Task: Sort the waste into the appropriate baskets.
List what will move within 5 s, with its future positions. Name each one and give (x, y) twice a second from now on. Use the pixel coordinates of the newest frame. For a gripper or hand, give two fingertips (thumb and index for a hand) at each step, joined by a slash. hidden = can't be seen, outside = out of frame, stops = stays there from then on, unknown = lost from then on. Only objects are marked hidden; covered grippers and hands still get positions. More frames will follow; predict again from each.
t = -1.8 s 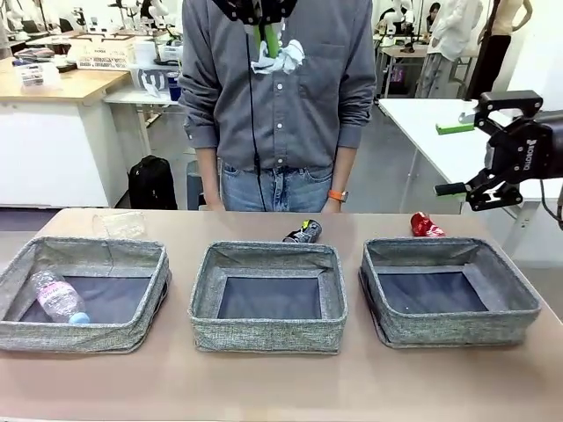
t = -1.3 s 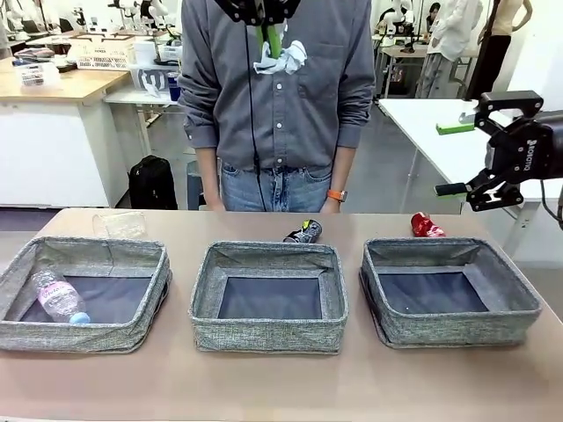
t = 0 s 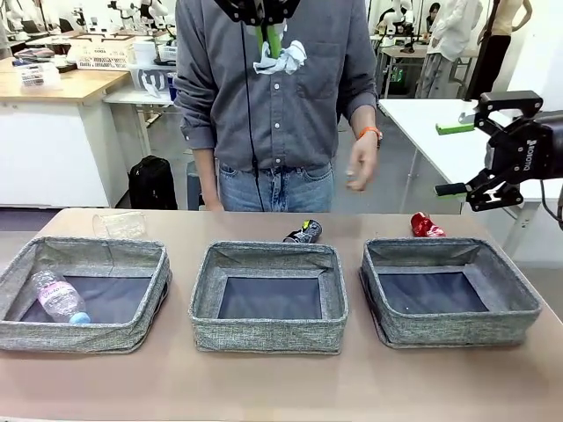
crumpled white paper: (281, 59) (281, 59) (309, 69) (428, 256) (430, 238) (432, 243) (431, 258) (410, 283) (409, 289) stops
hand on the left: (224, 219)/(218, 232) (223, 219)/(217, 232) (223, 219)/(217, 232) (222, 220)/(217, 233) (222, 219)/(217, 232) (222, 219)/(217, 232) (223, 219)/(217, 232) (223, 219)/(217, 232) (222, 219)/(216, 232) (219, 219)/(214, 232) (212, 218)/(206, 231)
hand on the right: (348, 173)/(350, 186) (375, 194)/(399, 217) (380, 199)/(408, 223) (380, 199)/(408, 223) (378, 194)/(407, 222) (380, 197)/(409, 222) (380, 199)/(408, 223) (380, 200)/(407, 222) (379, 199)/(405, 219) (339, 186)/(332, 193) (328, 198)/(325, 208)
robot's left gripper: (276, 52)/(271, 52) (276, 52)/(271, 52) (299, 61)/(294, 62) (429, 239)/(424, 239) (432, 230)/(428, 229) (436, 230)/(432, 230) (433, 259)/(425, 258) (445, 253)/(422, 248) (455, 246)/(410, 238) (408, 194)/(358, 194) (279, 124)/(241, 152)
robot's right gripper: (437, 190)/(438, 130) (437, 190)/(438, 130) (449, 194)/(451, 134) outside outside outside outside outside outside outside (479, 215)/(486, 154)

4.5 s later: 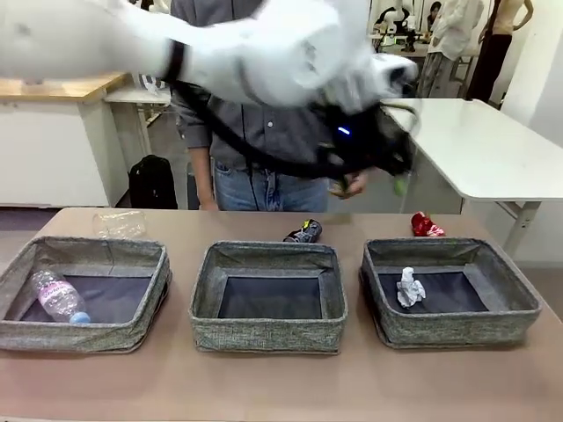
hand on the left: (219, 219)/(214, 232) (212, 218)/(206, 231) (205, 217)/(199, 231) (204, 215)/(198, 229) (221, 216)/(214, 230) (222, 211)/(212, 226) (191, 195)/(166, 211) (178, 189)/(147, 205) stops
hand on the right: (339, 186)/(332, 193) (328, 198)/(325, 208) (317, 210)/(319, 222) (309, 216)/(314, 229) (316, 218)/(321, 231) stops
robot's left gripper: (408, 194)/(358, 194) (279, 124)/(241, 152) (184, 99)/(178, 156) (178, 106)/(177, 163) (178, 102)/(177, 159) (178, 102)/(177, 159) (178, 102)/(177, 159) (178, 102)/(177, 159) (162, 162)/(134, 187) (128, 161)/(91, 180) (128, 177)/(90, 187)
robot's right gripper: outside (479, 215)/(486, 154) (403, 199)/(413, 140) (404, 183)/(417, 125) stops

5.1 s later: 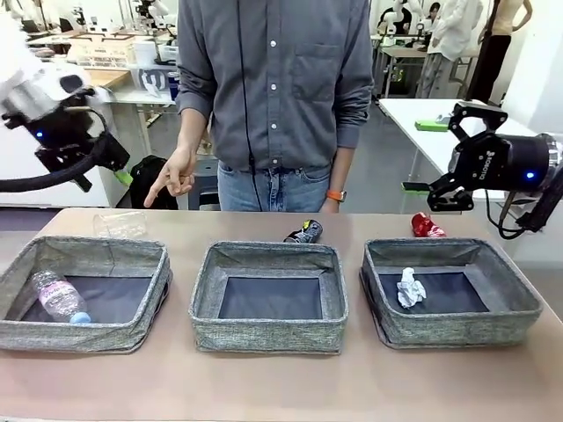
clear plastic cup: (120, 226) (120, 226) (120, 226) (119, 226) (119, 226) (118, 227) (118, 227) (119, 227) (118, 224) (108, 214) (81, 196)
hand on the left: (177, 191)/(146, 206) (178, 191)/(147, 206) (180, 191)/(148, 206) (182, 192)/(151, 206) (187, 192)/(156, 207) (191, 193)/(162, 208) (191, 193)/(162, 208) (192, 193)/(163, 208) (192, 192)/(163, 208) (194, 194)/(166, 210) (203, 206)/(187, 221)
hand on the right: (318, 219)/(324, 232) (318, 219)/(323, 232) (318, 219)/(323, 232) (318, 219)/(323, 232) (318, 219)/(323, 232) (318, 219)/(324, 232) (318, 219)/(324, 232) (318, 219)/(323, 232) (317, 219)/(322, 232) (314, 219)/(320, 232) (307, 218)/(312, 231)
robot's left gripper: (128, 183)/(91, 189) (118, 193)/(98, 178) (119, 211)/(102, 194) (133, 236)/(118, 219) (134, 240)/(119, 224) (133, 240)/(118, 225) (133, 245)/(119, 230) (130, 243)/(122, 236) (128, 240)/(122, 234) (119, 216)/(114, 213) (87, 172)/(79, 173)

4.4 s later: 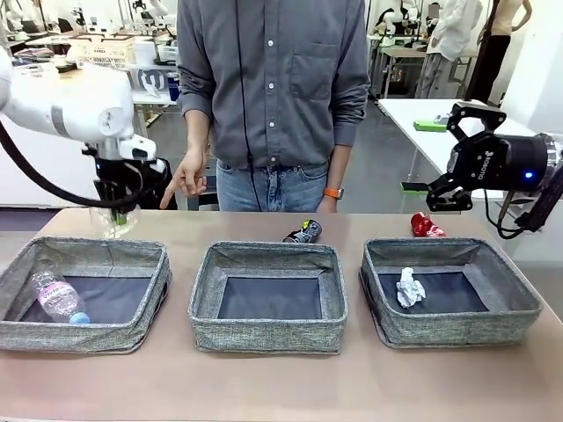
clear plastic cup: (114, 218) (87, 200) (60, 182) (123, 160) (175, 134) (220, 104) (265, 75) stops
hand on the left: (192, 192)/(162, 207) (201, 204)/(183, 218) (210, 216)/(203, 229) (202, 214)/(196, 228) (204, 215)/(198, 229) (212, 216)/(206, 230) (220, 218)/(214, 231) (224, 217)/(218, 230) (224, 214)/(217, 227) (232, 187)/(232, 196) (174, 174)/(144, 186)
hand on the right: (316, 219)/(321, 232) (308, 218)/(314, 231) (301, 217)/(306, 230) (298, 216)/(304, 229) (303, 217)/(308, 230) (312, 219)/(317, 232) (321, 221)/(325, 234) stops
robot's left gripper: (123, 228)/(118, 225) (94, 170)/(87, 170) (80, 183)/(72, 185) (115, 171)/(106, 172) (248, 120)/(233, 119) (268, 83)/(253, 82) (285, 82)/(270, 81) stops

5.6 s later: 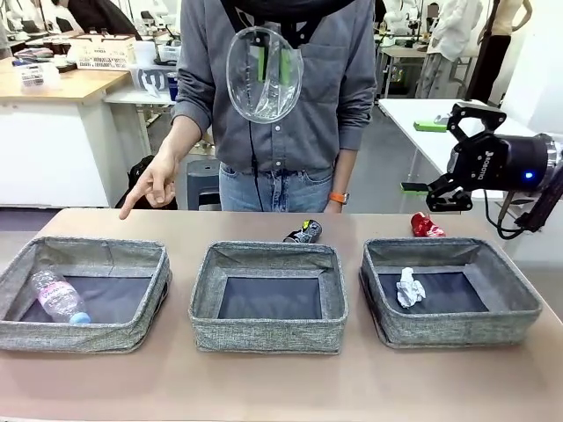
clear plastic cup: (266, 75) (230, 80) (165, 135) (82, 255) (70, 276) (91, 270) (103, 280) (111, 296) (120, 296) stops
hand on the left: (159, 200)/(121, 218) (159, 200)/(121, 218) (159, 200)/(121, 218) (159, 201)/(121, 220) (160, 201)/(121, 219) (160, 202)/(122, 219) (161, 202)/(123, 219) (161, 203)/(124, 219) (164, 204)/(130, 220) (180, 208)/(158, 223) (197, 212)/(186, 227)
hand on the right: (323, 220)/(326, 233) (322, 220)/(326, 233) (322, 220)/(326, 233) (322, 220)/(326, 233) (322, 220)/(326, 233) (322, 220)/(326, 233) (321, 220)/(325, 233) (321, 220)/(325, 233) (318, 219)/(323, 233) (310, 217)/(315, 231) (302, 215)/(307, 229)
robot's left gripper: (285, 82)/(270, 80) (271, 83)/(257, 81) (140, 124)/(128, 122) (74, 260)/(63, 259) (87, 271)/(75, 272) (111, 267)/(101, 267) (128, 267)/(90, 267) (126, 266)/(91, 265) (127, 264)/(83, 263) (146, 233)/(108, 246) (114, 145)/(118, 191)

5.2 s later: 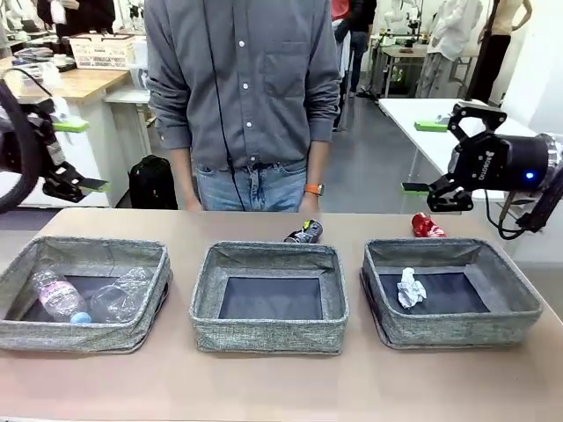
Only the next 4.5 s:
hand on the left: (203, 214)/(197, 229) (202, 215)/(196, 229) (201, 216)/(195, 230) (220, 218)/(214, 232) stops
hand on the right: (298, 215)/(304, 229) (300, 215)/(305, 229) (302, 216)/(307, 229) (318, 204)/(317, 216) (373, 194)/(390, 210) (385, 193)/(410, 210) stops
robot's left gripper: (88, 131)/(107, 184) (106, 137)/(118, 186) stops
robot's right gripper: (402, 185)/(415, 126) (402, 185)/(415, 126) (402, 185)/(415, 126) (402, 185)/(415, 126) (402, 185)/(415, 126) (401, 189)/(411, 132) (422, 205)/(394, 178) (503, 203)/(466, 216) (493, 203)/(455, 214) (467, 206)/(432, 208)

